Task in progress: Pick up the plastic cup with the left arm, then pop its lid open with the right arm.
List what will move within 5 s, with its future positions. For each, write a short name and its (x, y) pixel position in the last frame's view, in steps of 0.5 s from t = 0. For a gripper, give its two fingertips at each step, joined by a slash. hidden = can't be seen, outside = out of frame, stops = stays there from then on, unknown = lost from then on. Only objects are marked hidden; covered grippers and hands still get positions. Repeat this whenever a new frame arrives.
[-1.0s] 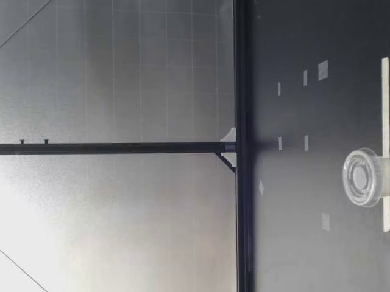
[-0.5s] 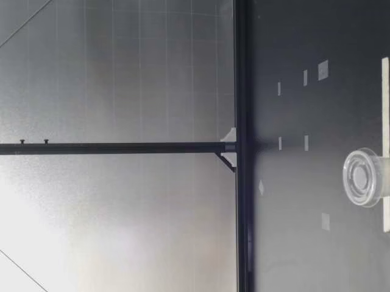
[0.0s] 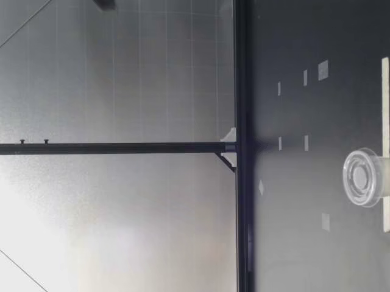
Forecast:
clear plastic cup: (372, 177) (372, 177) (372, 177) (372, 177) (372, 177) (372, 177) (370, 182) (370, 188) (372, 194) (253, 198) (152, 199)
clear plastic lid: (362, 178) (362, 178) (362, 178) (362, 178) (362, 178) (362, 178) (366, 170) (368, 170) (367, 179) (244, 186) (138, 189)
left gripper: outside (200, 268)/(209, 287) (291, 244)/(312, 257) (334, 231)/(362, 242) (360, 217)/(389, 224) (367, 204)/(389, 210) (367, 195)/(389, 200) (369, 192)/(389, 199) (375, 193)/(389, 202) (265, 191)/(277, 197) (170, 187)/(180, 190)
right gripper: (110, 9)/(107, 7) (186, 52)/(183, 50) (262, 116)/(259, 114) (315, 149)/(311, 147) (338, 159)/(335, 158) (344, 162)/(340, 161) (357, 161)/(353, 161) (365, 159)/(361, 159) (367, 157)/(363, 156) (247, 103)/(259, 104) (140, 70)/(172, 76)

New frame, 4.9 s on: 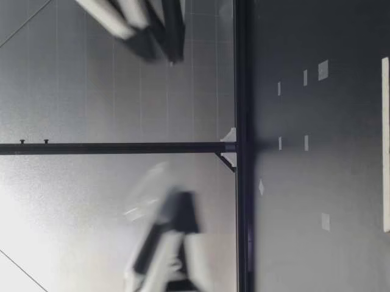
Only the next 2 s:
clear plastic cup: (158, 201) (126, 188) (129, 190) (136, 188) (143, 186)
clear plastic lid: (146, 191) (109, 181) (107, 190) hidden hidden
left gripper: (177, 190)/(188, 193) (140, 176)/(149, 174) (148, 172)/(155, 171) (157, 172)/(163, 170) (166, 171)/(172, 170)
right gripper: (151, 60)/(175, 62) (94, 113)/(158, 133) (34, 134)/(110, 156) (65, 111)/(101, 129) (96, 89)/(93, 102)

